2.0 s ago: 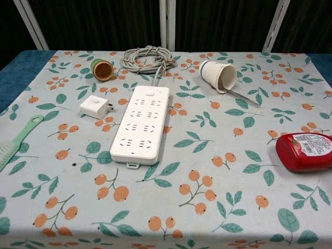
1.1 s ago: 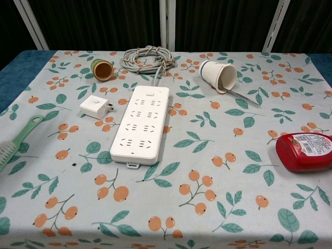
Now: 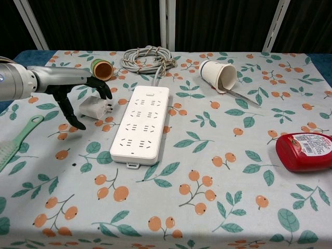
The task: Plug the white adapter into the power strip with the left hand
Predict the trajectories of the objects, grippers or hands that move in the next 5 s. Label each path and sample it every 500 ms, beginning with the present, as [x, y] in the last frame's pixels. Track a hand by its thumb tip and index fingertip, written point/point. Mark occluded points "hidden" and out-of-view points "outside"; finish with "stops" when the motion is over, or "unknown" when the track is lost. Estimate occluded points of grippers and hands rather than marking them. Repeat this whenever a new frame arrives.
white adapter: [94, 107] [74, 120] [73, 121] [73, 119] [75, 114] [77, 111] [77, 111] [78, 110] [74, 109] [60, 110] [55, 115]
left hand: [85, 129]/[105, 99] [66, 144]/[86, 112] [57, 138]/[75, 102] [59, 145]/[76, 108] [68, 139]/[83, 105] [70, 128]/[82, 99] [73, 120]/[78, 100] [76, 119]/[78, 103] [69, 113]/[69, 100] [53, 114]/[55, 100] [49, 120]/[51, 104]

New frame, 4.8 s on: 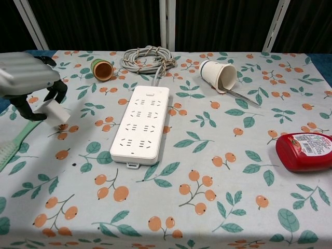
white adapter: [52, 113] [60, 119] [64, 123] [64, 123] [63, 123] [62, 123] [63, 123] [65, 123] [78, 106] [108, 88] [132, 93]
left hand: [46, 117]/[47, 102] [54, 125]/[57, 106] [57, 130]/[67, 108] [58, 129]/[76, 105] [60, 125]/[80, 106] [55, 129]/[75, 110] [51, 134]/[72, 112] [60, 133]/[74, 115] [78, 112]/[82, 97] [110, 92]/[110, 78] [135, 96]/[133, 82]

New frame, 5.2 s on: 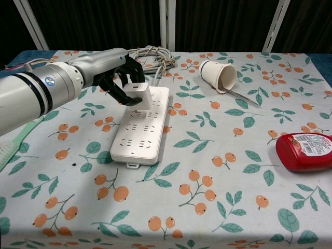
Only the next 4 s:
white adapter: [138, 96] [138, 100] [139, 100] [142, 100] [142, 103] [141, 104] [141, 105] [139, 105] [138, 107]
left hand: [142, 100]/[139, 86] [142, 103]/[138, 89] [143, 104]/[139, 89] [146, 103]/[141, 89] [146, 106]/[142, 91] [145, 108]/[140, 93] [145, 109]/[140, 94] [142, 110]/[137, 95] [141, 113]/[136, 97]

